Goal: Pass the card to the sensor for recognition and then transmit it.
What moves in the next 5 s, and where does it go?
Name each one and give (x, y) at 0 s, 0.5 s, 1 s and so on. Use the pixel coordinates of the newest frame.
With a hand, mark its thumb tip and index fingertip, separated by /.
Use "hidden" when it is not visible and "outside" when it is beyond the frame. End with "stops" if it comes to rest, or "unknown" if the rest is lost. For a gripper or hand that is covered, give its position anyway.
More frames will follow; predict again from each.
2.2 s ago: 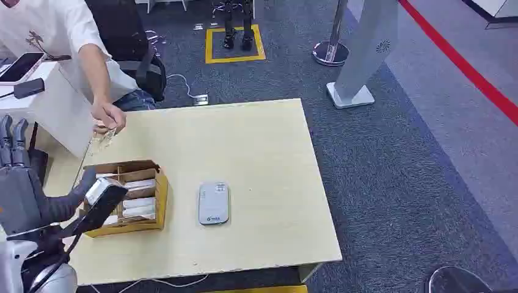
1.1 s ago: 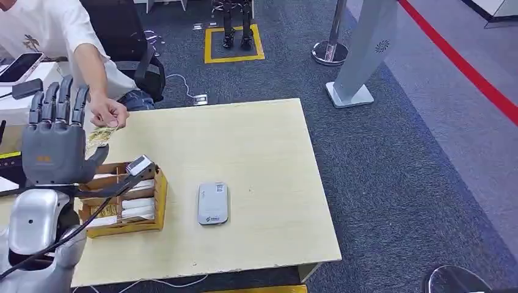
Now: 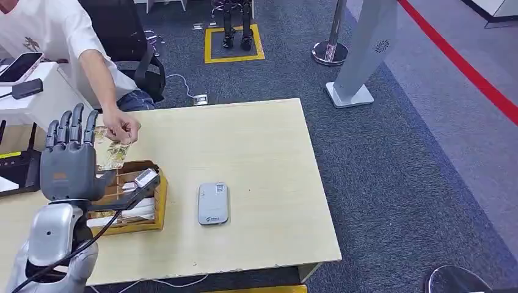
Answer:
yellow patterned card: (111, 150) (107, 142) (104, 141) (116, 147) (143, 164) (184, 177) (199, 182) (209, 190) (217, 200) (198, 180) (141, 129)
left robot hand: (112, 172)/(95, 112) (109, 156)/(104, 140) (110, 153)/(108, 145) (123, 154)/(121, 146) (153, 166)/(151, 159) (188, 179)/(186, 171) (201, 183)/(198, 176) (211, 192)/(209, 184) (221, 202)/(220, 194) (202, 183)/(200, 175) (144, 131)/(142, 124)
human hand: (125, 141)/(133, 141) (122, 141)/(129, 142) (91, 118)/(92, 126) (91, 125)/(93, 133) (91, 129)/(94, 137) (91, 132)/(95, 139) (91, 132)/(95, 140) (92, 132)/(95, 140) (92, 131)/(96, 139) (92, 131)/(96, 139) (97, 128)/(100, 136)

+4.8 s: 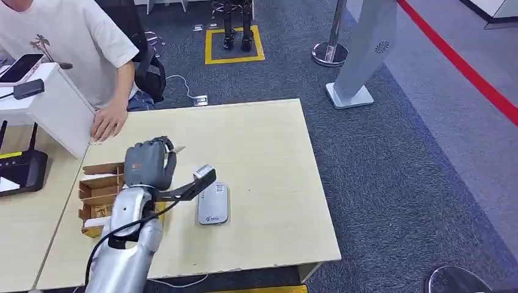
yellow patterned card: (170, 151) (98, 96) (60, 98) (52, 109) (72, 112) (100, 117) (99, 125) (98, 134) stops
left robot hand: (172, 154)/(171, 146) (102, 97)/(98, 89) (64, 100)/(59, 91) (54, 112)/(49, 103) (66, 116)/(45, 91) (90, 133)/(50, 83) (103, 166)/(75, 116) (116, 200)/(101, 149) (113, 235)/(104, 182) (106, 258)/(99, 204) (104, 260)/(99, 207)
human hand: (92, 131)/(96, 139) (104, 123)/(108, 132) (74, 89)/(87, 114) (61, 103)/(60, 111) (76, 104)/(78, 113) (96, 110)/(104, 120) (96, 119)/(103, 127) (96, 127)/(101, 134) stops

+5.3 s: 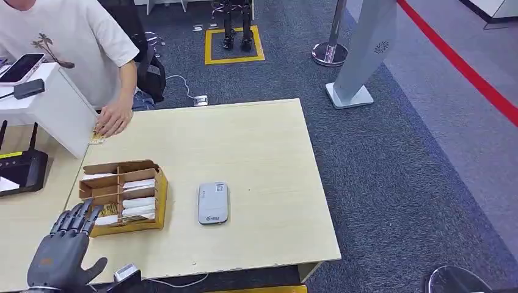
small brown card: (134, 219) (134, 219) (134, 219) (134, 219) (134, 219) (134, 219) (134, 219) (134, 219) (132, 223) (131, 220) (105, 192)
left robot hand: (104, 259)/(100, 206) (108, 244)/(102, 191) (119, 242)/(113, 188) (131, 241)/(125, 188) (137, 242)/(131, 190) (135, 243)/(129, 192) (132, 244)/(127, 193) (131, 239)/(130, 198) (127, 229)/(127, 215) (126, 223)/(125, 215) (102, 196)/(100, 188)
human hand: (96, 128)/(100, 134) (96, 128)/(100, 134) (96, 127)/(99, 134) (96, 127)/(99, 134) (96, 127)/(99, 134) (96, 127)/(99, 134) (96, 127)/(100, 133) (96, 126)/(100, 133) (97, 126)/(100, 133) (97, 126)/(100, 133) (86, 129)/(90, 141)

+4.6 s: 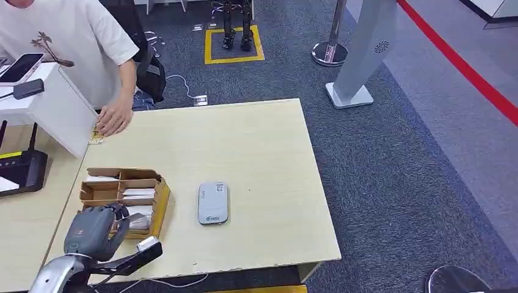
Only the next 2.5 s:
small brown card: (131, 219) (99, 186) (67, 153) (59, 131) (68, 127) (83, 119)
left robot hand: (126, 222)/(125, 214) (96, 189)/(93, 181) (65, 157)/(62, 149) (57, 135)/(54, 127) (63, 130)/(56, 119) (74, 128)/(52, 98)
human hand: (97, 126)/(100, 133) (83, 130)/(88, 143) (69, 133)/(75, 152) (67, 127)/(64, 140) (75, 120)/(73, 133) (83, 113)/(85, 127)

